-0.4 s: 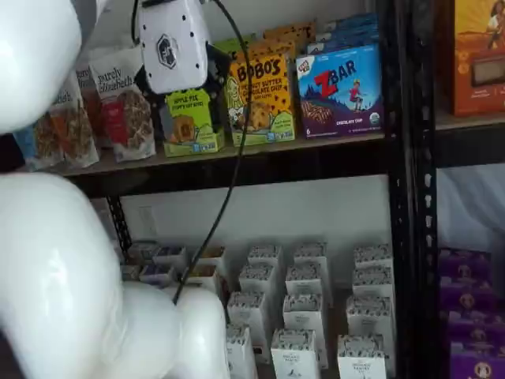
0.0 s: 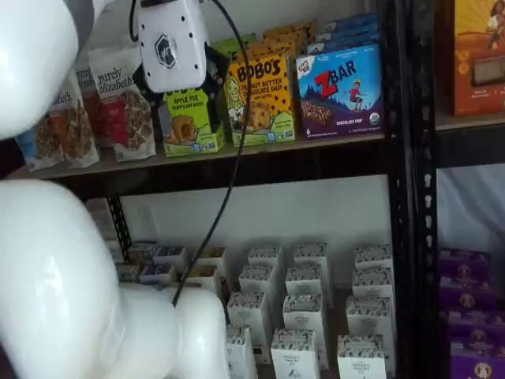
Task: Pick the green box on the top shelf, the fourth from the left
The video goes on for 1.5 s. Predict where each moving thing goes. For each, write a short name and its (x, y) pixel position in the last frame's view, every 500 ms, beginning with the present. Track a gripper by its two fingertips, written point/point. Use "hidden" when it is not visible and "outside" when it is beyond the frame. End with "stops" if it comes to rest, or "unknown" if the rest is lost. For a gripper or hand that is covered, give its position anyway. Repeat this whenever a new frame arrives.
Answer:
white gripper with black fingers: (159, 139)/(215, 132) (164, 130)/(211, 124) (159, 116)/(202, 110) (152, 100)/(193, 94)

